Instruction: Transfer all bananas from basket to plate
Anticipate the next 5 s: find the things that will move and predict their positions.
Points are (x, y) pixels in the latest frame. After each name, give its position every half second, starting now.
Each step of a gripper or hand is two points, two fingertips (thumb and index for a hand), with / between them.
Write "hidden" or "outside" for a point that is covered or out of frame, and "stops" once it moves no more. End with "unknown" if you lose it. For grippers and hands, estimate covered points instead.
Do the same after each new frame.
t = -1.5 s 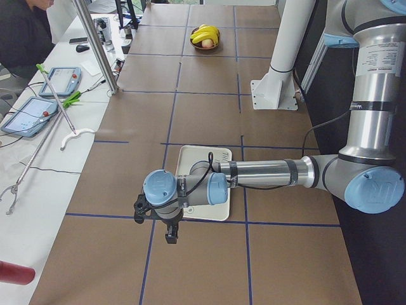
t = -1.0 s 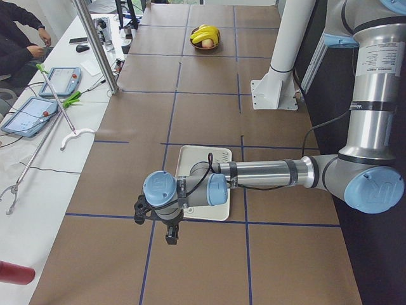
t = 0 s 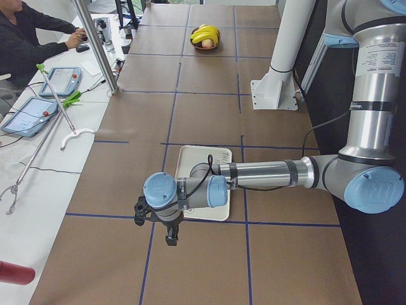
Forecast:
hand on the left: (81, 37)/(84, 41) (80, 38)/(83, 41) (80, 38)/(83, 42) (78, 39)/(81, 42) (73, 40)/(76, 43) (75, 41)/(78, 44) (77, 40)/(79, 44) stops
robot's right gripper: outside outside outside (195, 1)/outside (196, 11)/(193, 6) (200, 23)/(198, 17) (206, 32)/(204, 25) (209, 38)/(207, 31) (210, 38)/(208, 32) stops

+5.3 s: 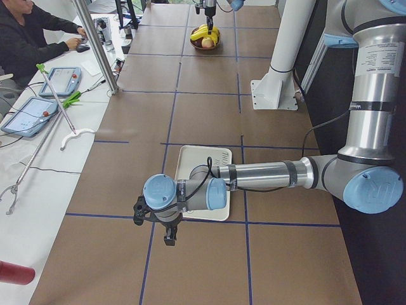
yellow banana: (204, 35) (197, 38) (194, 45) (200, 59) (204, 68) (206, 70) (207, 70) (207, 70) (205, 71) (203, 76) (198, 125)
robot's left gripper: (174, 238)/(177, 213) (162, 221)/(165, 198) (155, 179)/(154, 159) (164, 133)/(161, 115) (175, 91)/(170, 75) (189, 78)/(184, 63) (197, 77)/(192, 62) (199, 75)/(195, 63) (198, 73)/(196, 67) (193, 78)/(191, 73) (180, 115)/(178, 109)
robot's right gripper: (209, 34)/(208, 31) (199, 31)/(199, 30) (197, 44)/(198, 44) (205, 59)/(206, 59) (208, 69)/(208, 69) (210, 70)/(210, 70) (210, 70)/(210, 70) (210, 70)/(210, 70) (210, 69)/(210, 69) (210, 63)/(210, 64) (204, 53)/(206, 53)

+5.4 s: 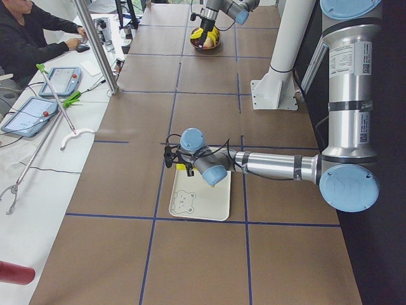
yellow banana: (195, 168) (195, 178) (196, 189) (196, 194) stops
robot's left gripper: (188, 167)/(187, 161) (191, 190)/(190, 184) (191, 194)/(189, 181) (187, 176)/(184, 158) (181, 160)/(178, 143) stops
robot's right gripper: (198, 50)/(199, 48) (197, 49)/(198, 46) (196, 49)/(198, 46) (200, 39)/(200, 36) (208, 25)/(208, 22) (207, 23)/(209, 20) (208, 27)/(209, 23) (208, 29)/(209, 26) stops

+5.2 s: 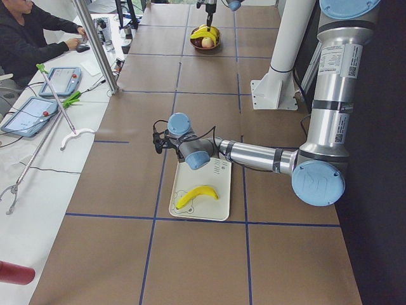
yellow banana: (205, 32) (202, 21) (198, 16) (195, 29) (203, 53) (209, 65) (212, 67) (214, 69) (214, 69) (210, 88) (206, 109)
robot's left gripper: (180, 158)/(176, 141) (180, 158)/(176, 141) (180, 157)/(176, 140) (179, 151)/(175, 133) (182, 129)/(177, 113) (189, 98)/(182, 83) (206, 78)/(199, 64) (211, 72)/(205, 58) (209, 70)/(207, 63) (208, 70)/(206, 64) (201, 84)/(199, 79)
robot's right gripper: (208, 31)/(209, 29) (204, 20)/(204, 19) (199, 12)/(199, 11) (196, 33)/(196, 33) (209, 59)/(209, 59) (217, 66)/(217, 67) (217, 66)/(217, 67) (217, 66)/(217, 66) (218, 65)/(217, 65) (218, 62)/(217, 64) (218, 56)/(217, 58)

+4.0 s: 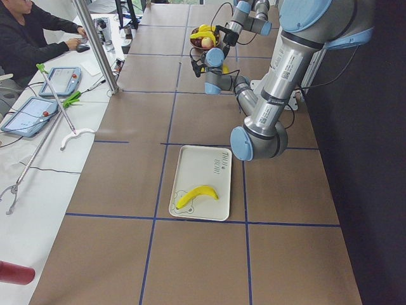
yellow banana: (214, 69) (210, 90) (205, 111) (201, 133) (205, 157) (206, 164) (207, 167) stops
robot's left gripper: (209, 70)/(207, 63) (208, 70)/(206, 65) (200, 87)/(198, 81) (197, 130)/(196, 124) (203, 162)/(203, 156) (202, 173)/(201, 160) (193, 166)/(192, 150) (188, 159)/(187, 143) stops
robot's right gripper: (218, 65)/(217, 65) (218, 62)/(217, 64) (217, 56)/(217, 57) (208, 43)/(208, 43) (207, 36)/(206, 34) (208, 34)/(206, 32) (211, 28)/(208, 24) (214, 23)/(213, 19) (211, 23)/(214, 20) (209, 26)/(212, 24) (210, 29)/(213, 26)

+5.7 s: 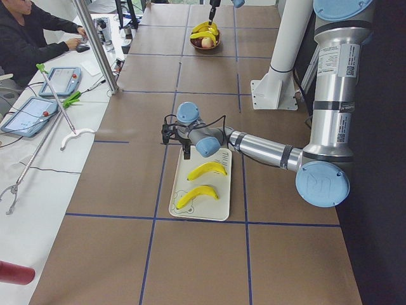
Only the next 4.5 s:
yellow banana: (205, 27) (195, 26) (188, 30) (190, 44) (192, 58) (193, 66) (192, 67) (189, 75) (185, 84) (182, 91)
robot's left gripper: (186, 157)/(185, 140) (185, 155)/(184, 138) (179, 134)/(177, 118) (181, 106)/(176, 90) (185, 85)/(179, 70) (186, 72)/(179, 57) (187, 71)/(180, 58) (187, 68)/(184, 63) (185, 69)/(183, 65) (179, 99)/(177, 94)
robot's right gripper: (209, 25)/(210, 24) (201, 14)/(201, 13) (190, 32)/(189, 32) (193, 57)/(193, 56) (198, 61)/(197, 60) (199, 63)/(199, 62) (200, 63)/(199, 62) (200, 63)/(199, 62) (201, 59)/(200, 57) (203, 49)/(201, 48)

